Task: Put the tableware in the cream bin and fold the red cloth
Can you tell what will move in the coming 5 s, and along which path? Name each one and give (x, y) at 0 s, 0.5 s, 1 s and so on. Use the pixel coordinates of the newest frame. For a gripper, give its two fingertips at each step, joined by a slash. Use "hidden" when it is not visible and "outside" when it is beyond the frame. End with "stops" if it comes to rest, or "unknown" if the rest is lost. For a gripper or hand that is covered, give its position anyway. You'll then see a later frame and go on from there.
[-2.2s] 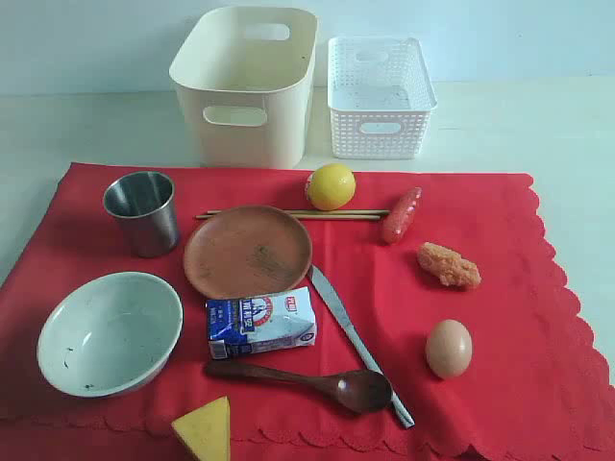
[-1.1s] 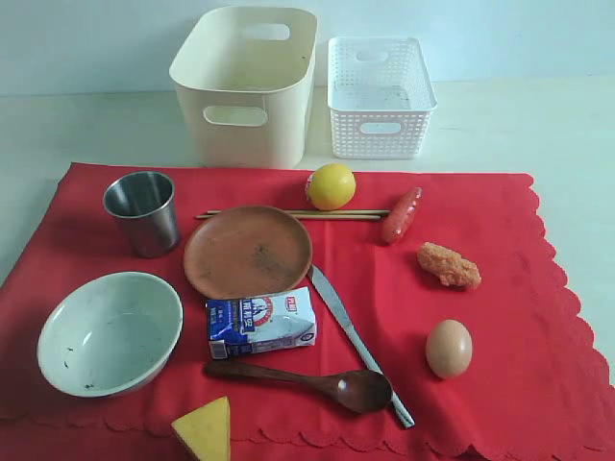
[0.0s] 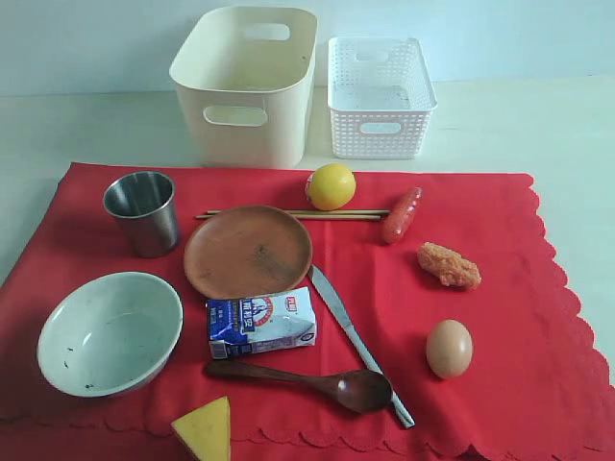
robot's right gripper: outside outside outside outside outside outside (545, 193)/(545, 193) (429, 243)/(458, 236) (422, 248)/(458, 232) (418, 263)/(452, 246) (424, 264)/(458, 248)

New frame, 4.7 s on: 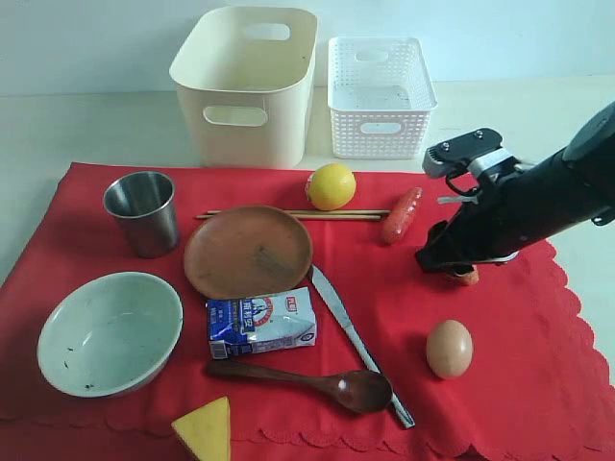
fried chicken piece: (449, 265) (450, 261) (447, 253) (444, 222) (445, 189) (432, 141) (389, 71) (377, 70) (377, 93) (378, 113) (380, 132)
robot's right gripper: (420, 267)/(454, 250) (426, 268)/(457, 252) (423, 268)/(450, 257) (415, 231)/(442, 219) (419, 200)/(446, 186) (404, 134)/(433, 123) (361, 53)/(389, 49) (354, 66)/(379, 61) (359, 100)/(382, 95) (358, 116)/(381, 111) (366, 97)/(402, 88)

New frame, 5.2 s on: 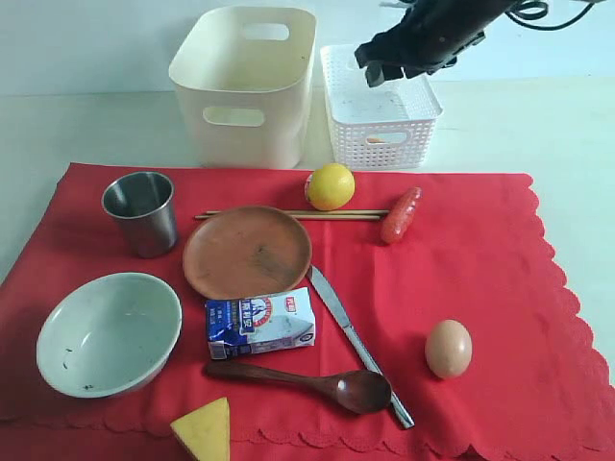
robot's right gripper: (368, 81)/(405, 73) (377, 96)/(418, 92) (393, 105)/(433, 105) (447, 172)/(492, 167) (489, 241)/(537, 232) (501, 243)/(551, 235) (466, 171)/(515, 171) (437, 269)/(487, 253) (447, 323)/(497, 306) (433, 342)/(495, 321) (416, 359)/(476, 341)

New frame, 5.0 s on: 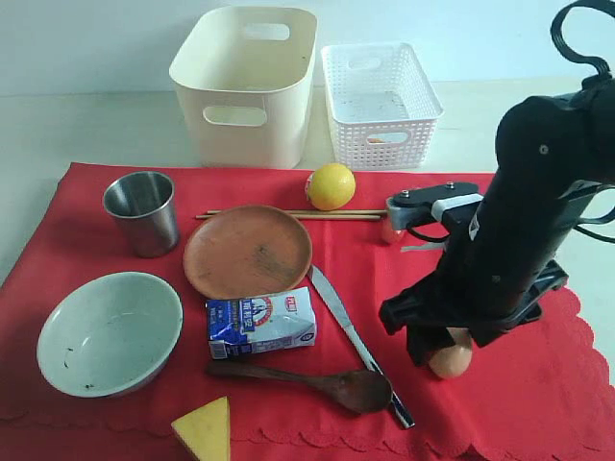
brown egg: (449, 349) (450, 352) (451, 356) (455, 356) (451, 317) (439, 253) (403, 163) (370, 99) (396, 73) (384, 100) (381, 110)
robot's right gripper: (416, 359)/(476, 341) (413, 373)/(470, 355) (420, 371)/(464, 357) (428, 381)/(472, 365) (424, 343)/(468, 328) (407, 272)/(450, 254) (367, 172)/(409, 154) (342, 102)/(381, 88) (377, 75)/(413, 69) (363, 103)/(395, 98) (361, 117)/(395, 111)

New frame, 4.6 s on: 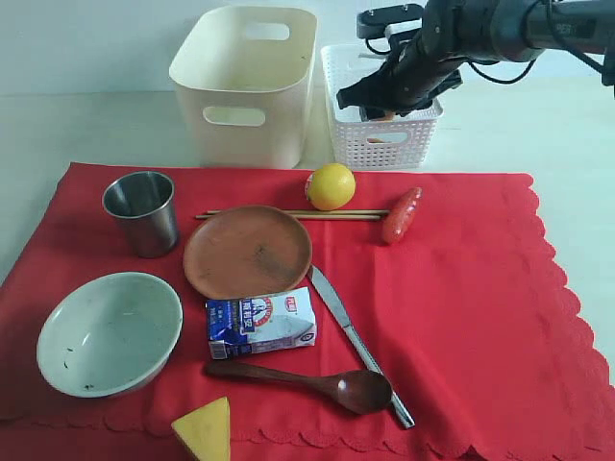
robot's right gripper: (363, 113)/(395, 108) (358, 117)/(399, 110) (359, 86)/(408, 79) (388, 14)/(438, 13) (420, 135)/(476, 123) (370, 243)/(426, 219) (281, 310)/(340, 272) (216, 423)/(275, 361) outside/(272, 403) outside/(241, 395) outside/(240, 409)

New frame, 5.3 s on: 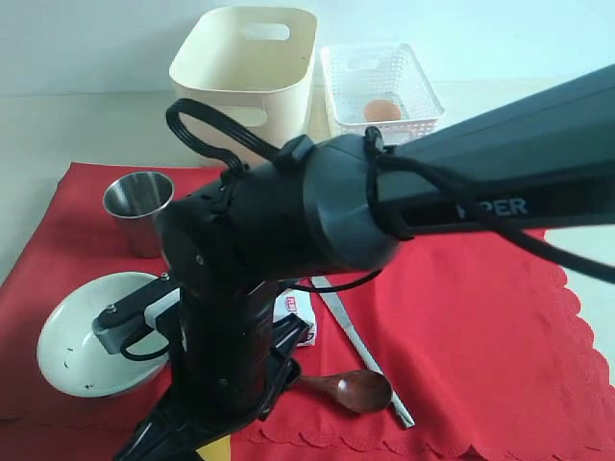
yellow cheese wedge: (205, 430) (208, 434) (218, 439) (208, 422) (194, 382) (232, 308) (288, 224) (337, 154) (380, 87) (393, 48) (381, 34)
robot's right gripper: outside/(255, 416) outside/(240, 423) outside/(243, 435) (185, 449)/(227, 411) (155, 399)/(204, 359) (167, 333)/(215, 290) (243, 227)/(287, 198) (302, 155)/(343, 135) (347, 74)/(388, 63) (374, 45)/(412, 39) (361, 28)/(395, 24)

